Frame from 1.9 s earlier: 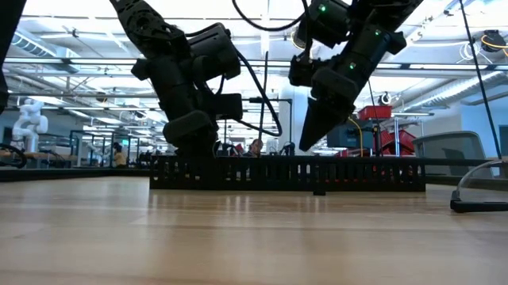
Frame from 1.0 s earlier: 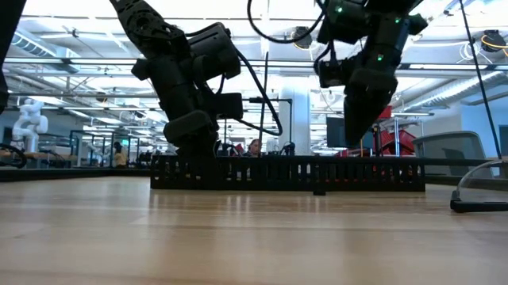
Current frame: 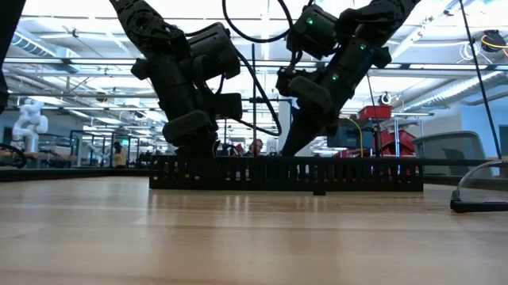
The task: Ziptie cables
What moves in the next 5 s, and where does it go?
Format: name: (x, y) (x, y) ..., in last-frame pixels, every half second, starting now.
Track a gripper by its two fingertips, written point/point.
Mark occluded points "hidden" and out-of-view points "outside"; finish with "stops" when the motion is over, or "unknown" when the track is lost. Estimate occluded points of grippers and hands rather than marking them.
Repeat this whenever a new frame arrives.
black zip tie: (255, 106) (267, 103) (264, 108) (264, 103) stops
robot's left gripper: (220, 186)/(219, 189) (226, 182)/(225, 185) (224, 182)/(226, 183) (219, 186)/(220, 184) (264, 149)/(274, 128) (242, 170)/(260, 156) (244, 164)/(262, 158) (250, 160)/(263, 156) (257, 167)/(271, 165) (255, 169)/(267, 168) (256, 170)/(265, 169)
robot's right gripper: (291, 171)/(291, 171) (304, 145)/(304, 145) (307, 144)/(307, 144) (316, 149)/(316, 149) (331, 139)/(331, 139) (330, 132)/(330, 132) (327, 131)/(327, 131) (325, 130)/(325, 130) stops

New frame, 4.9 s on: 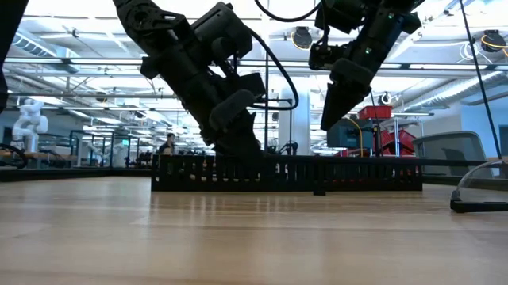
black zip tie: (267, 104) (265, 109) (266, 109) (253, 111) stops
robot's left gripper: (255, 170)/(265, 169) (256, 170)/(265, 168) (256, 169)/(264, 169) (256, 169)/(264, 169) (256, 169)/(264, 169) (256, 168)/(265, 168) (249, 173)/(260, 170) (245, 166)/(255, 161) (244, 166)/(253, 164) stops
robot's right gripper: (322, 129)/(322, 129) (335, 135)/(335, 135) (355, 157)/(355, 157) (334, 163)/(334, 163) (298, 165)/(298, 165) (294, 155)/(294, 155) (293, 154)/(293, 154) stops

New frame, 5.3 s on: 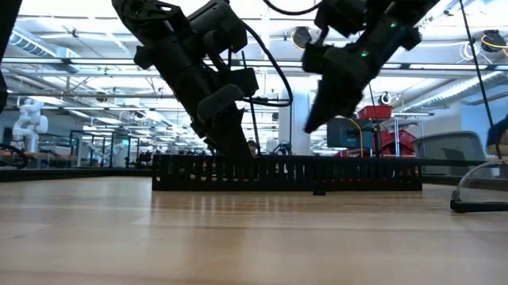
black zip tie: (252, 108) (246, 111) (245, 111) (244, 112) stops
robot's left gripper: (245, 165)/(252, 164) (245, 165)/(251, 164) (246, 164)/(252, 164) (247, 163)/(254, 163) (231, 174)/(241, 168) (229, 172)/(240, 167) (233, 168)/(243, 166) (231, 169)/(239, 169) stops
robot's right gripper: (301, 132)/(301, 132) (334, 158)/(334, 158) (299, 170)/(299, 170) (293, 161)/(293, 161) (293, 161)/(293, 161) (292, 161)/(292, 161) (292, 161)/(292, 161) (292, 161)/(292, 161) (292, 161)/(292, 161) (300, 122)/(300, 122) (320, 157)/(320, 157)

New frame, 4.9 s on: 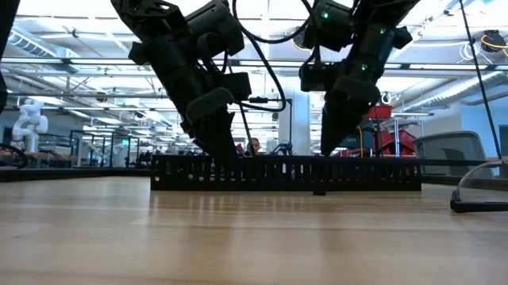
black zip tie: (243, 114) (235, 115) (231, 116) (229, 118) (229, 119) (232, 119) stops
robot's right gripper: (323, 152)/(323, 152) (293, 171)/(293, 171) (272, 178)/(272, 178) (251, 178)/(251, 178) (246, 147)/(246, 147) (265, 131)/(265, 131) (294, 156)/(294, 156) (272, 131)/(272, 131) (311, 142)/(311, 142) (270, 173)/(270, 173) (254, 146)/(254, 146)

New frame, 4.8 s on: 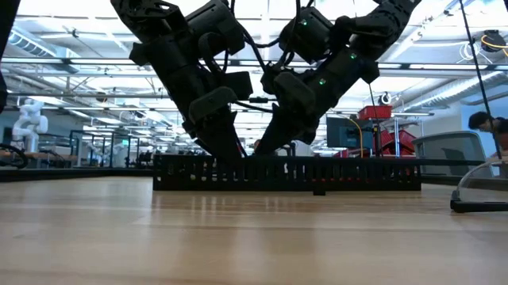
black cable: (325, 162) (326, 162) (326, 162) (325, 162) (319, 162) (312, 162) (315, 162) (323, 162) (331, 162) stops
robot's left gripper: (236, 167)/(242, 167) (237, 166)/(244, 165) (236, 166)/(243, 166) (237, 166)/(243, 166) (243, 162)/(250, 161) (242, 158)/(251, 159) (243, 166)/(252, 161) (241, 155)/(251, 146) (233, 156)/(242, 150) (231, 170)/(240, 167) (232, 175)/(239, 174)
robot's right gripper: (258, 158)/(258, 158) (252, 119)/(252, 119) (305, 147)/(305, 147) (268, 177)/(268, 177) (262, 137)/(262, 137) (268, 124)/(268, 124) (274, 130)/(274, 130) stops

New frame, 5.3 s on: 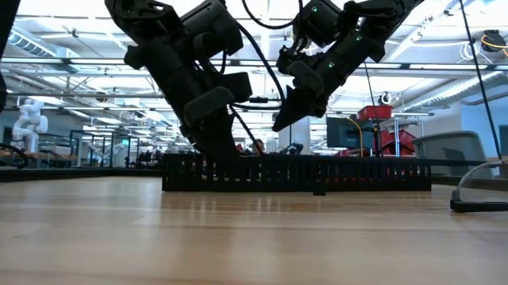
robot's left gripper: (236, 173)/(241, 172) (235, 173)/(241, 173) (236, 172)/(242, 172) (236, 172)/(241, 173) (237, 172)/(242, 172) (237, 171)/(242, 172) (232, 174)/(240, 174) (247, 164)/(265, 155) (246, 180)/(265, 179) (250, 178)/(265, 179) (255, 174)/(269, 174)
robot's right gripper: (274, 129)/(274, 129) (311, 129)/(311, 129) (310, 153)/(310, 153) (275, 179)/(275, 179) (259, 158)/(259, 158) (263, 118)/(263, 118) (269, 122)/(269, 122) (274, 127)/(274, 127) (277, 130)/(277, 130) stops

